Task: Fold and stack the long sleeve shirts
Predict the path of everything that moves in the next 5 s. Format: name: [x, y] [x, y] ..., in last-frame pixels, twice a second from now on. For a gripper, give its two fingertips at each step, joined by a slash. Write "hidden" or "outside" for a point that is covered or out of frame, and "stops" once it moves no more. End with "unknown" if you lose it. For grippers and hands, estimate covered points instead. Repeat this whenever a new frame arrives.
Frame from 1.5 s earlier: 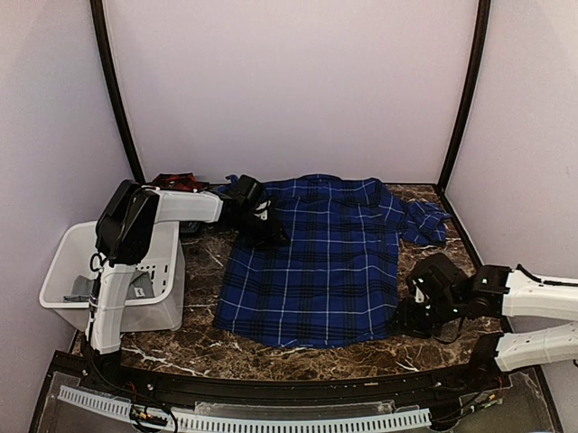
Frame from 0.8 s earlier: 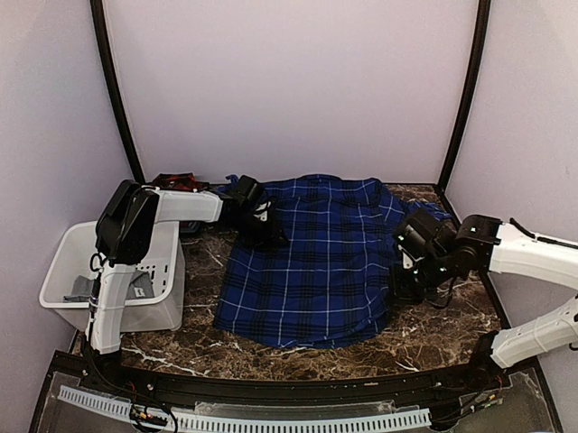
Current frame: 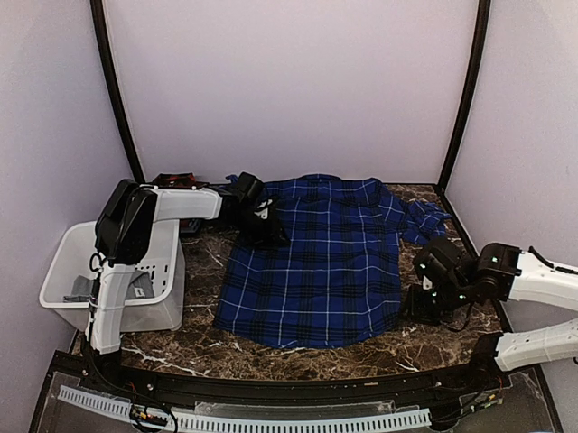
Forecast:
robot's left gripper: [278, 247]/[289, 243] [302, 245]/[313, 243] [292, 290]/[303, 287] [283, 298]/[293, 295] [277, 297]/[287, 294] [275, 296]/[284, 292] [273, 293]/[283, 290] [279, 309]/[289, 307] [263, 333]/[273, 332] [255, 336]/[265, 336] [255, 334]/[265, 334]
robot's right gripper: [400, 316]/[410, 318] [364, 303]/[377, 305] [347, 299]/[364, 300] [352, 310]/[368, 309] [374, 310]/[374, 310] [400, 338]/[413, 339] [372, 289]/[384, 291] [374, 321]/[387, 323] [373, 318]/[393, 322] [366, 293]/[378, 297] [364, 270]/[377, 274]

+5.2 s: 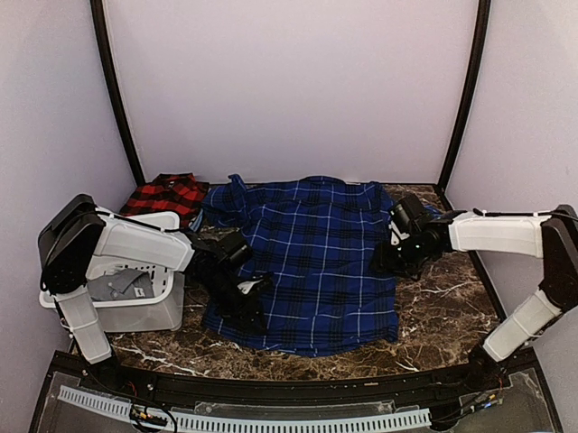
blue plaid long sleeve shirt: [314, 262] [314, 262] [314, 264] [318, 274] stops
robot's left gripper: [255, 333]/[266, 333] [261, 324]/[271, 324] [263, 322]/[273, 322] [263, 322]/[273, 322] [276, 291]/[289, 291] [279, 239]/[295, 236] [277, 230]/[292, 226] [281, 229]/[296, 224] [283, 227]/[298, 221] [287, 224]/[301, 218] [289, 227]/[303, 219]
robot's right gripper: [369, 268]/[386, 272] [361, 312]/[376, 313] [356, 339]/[371, 338] [371, 349]/[388, 349] [367, 261]/[384, 266] [384, 210]/[401, 216] [418, 209]/[432, 215] [436, 211]/[448, 221] [435, 212]/[440, 218] [435, 199]/[435, 199] [409, 179]/[409, 179]

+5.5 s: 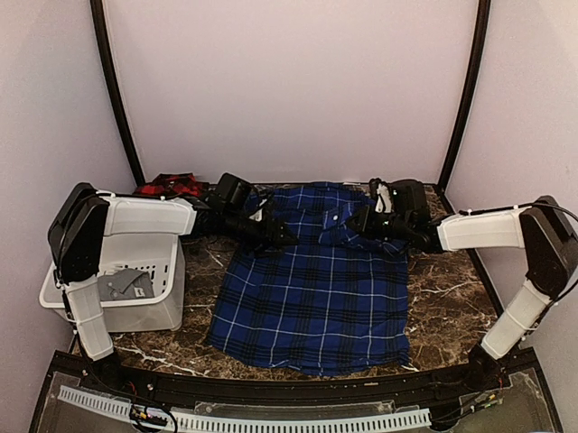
robot's left gripper: [284, 252]/[298, 243] [286, 255]/[299, 244] [293, 257]/[304, 244] [296, 249]/[308, 234] [305, 246]/[313, 225] [309, 255]/[317, 229] [306, 262]/[315, 233] [297, 266]/[307, 241] [300, 261]/[302, 255] [309, 228]/[309, 228] [311, 161]/[311, 161]
robot's right gripper: [347, 221]/[348, 221] [330, 237]/[340, 239] [356, 221]/[369, 226] [348, 240]/[358, 246] [337, 237]/[337, 237] [326, 255]/[327, 255] [319, 255]/[320, 254] [310, 257]/[310, 257] [310, 258]/[312, 257] [302, 259]/[321, 241] [342, 219]/[368, 214]

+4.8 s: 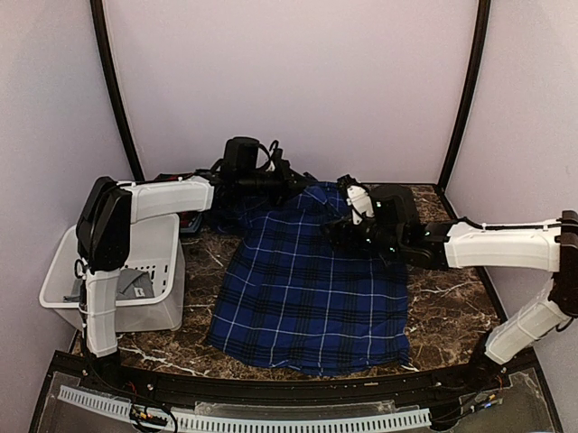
robot's left gripper: [311, 185]/[311, 185] [307, 138]/[307, 138] [274, 156]/[275, 156] [244, 177]/[244, 177] [245, 184]/[245, 184] [271, 173]/[272, 173] [272, 174]/[273, 174] [288, 161]/[288, 161] [311, 155]/[311, 155] [310, 169]/[310, 169] [305, 165]/[305, 165]
robot's right gripper: [321, 228]/[347, 216] [376, 230]/[400, 234] [381, 237]/[401, 244] [373, 231]/[392, 237] [364, 211]/[381, 217] [352, 205]/[367, 209] [338, 205]/[349, 208] [357, 199]/[357, 199] [401, 176]/[401, 176] [394, 187]/[407, 192] [384, 225]/[403, 231]

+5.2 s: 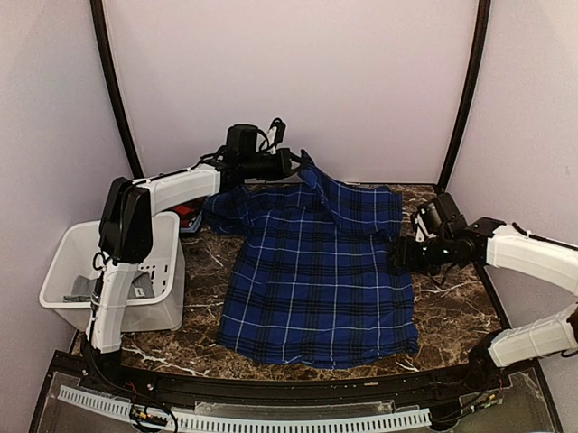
blue plaid long sleeve shirt: [315, 270] [315, 270] [315, 270] [315, 268] [313, 268] [310, 269] [309, 269] [306, 268] [301, 266] [294, 265] [294, 267]
robot's left gripper: [306, 166]/[307, 165] [307, 167]/[308, 167] [306, 167]/[307, 167] [309, 162]/[309, 161] [290, 135]/[290, 135] [286, 145]/[287, 145] [287, 144]/[287, 144] [286, 137]/[286, 136] [271, 124]/[271, 124] [246, 122]/[247, 121] [244, 131]/[244, 130]
robot's right gripper: [388, 259]/[408, 265] [400, 313]/[418, 319] [402, 338]/[415, 342] [411, 334]/[411, 334] [367, 315]/[367, 315] [401, 337]/[417, 339] [403, 337]/[413, 340] [395, 328]/[395, 328] [355, 327]/[355, 327] [319, 333]/[319, 333] [323, 341]/[323, 341]

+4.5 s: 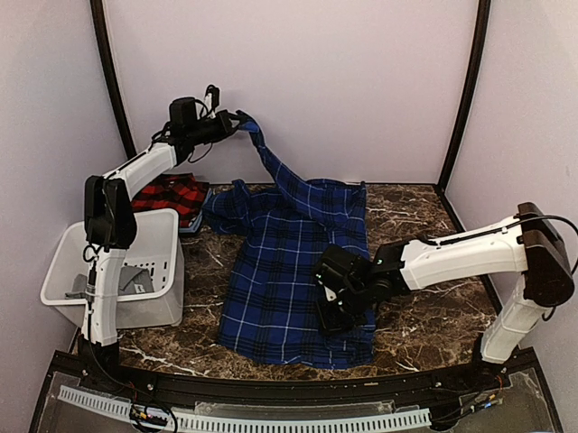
robot's left gripper: [246, 121]/[247, 121] [244, 129]/[244, 129] [244, 130]/[244, 130] [244, 129]/[244, 129] [242, 128]/[243, 128] [227, 121]/[228, 121] [219, 148]/[220, 148] [221, 153]/[222, 153] [256, 165]/[257, 165] [311, 222]/[311, 222] [341, 266]/[341, 266]
robot's right gripper: [320, 333]/[320, 333] [324, 342]/[324, 342] [318, 341]/[320, 341] [345, 300]/[354, 302] [354, 338]/[356, 338] [355, 347]/[358, 347] [345, 330]/[351, 332] [322, 340]/[330, 340] [326, 299]/[333, 300] [367, 233]/[374, 236] [368, 233]/[375, 237]

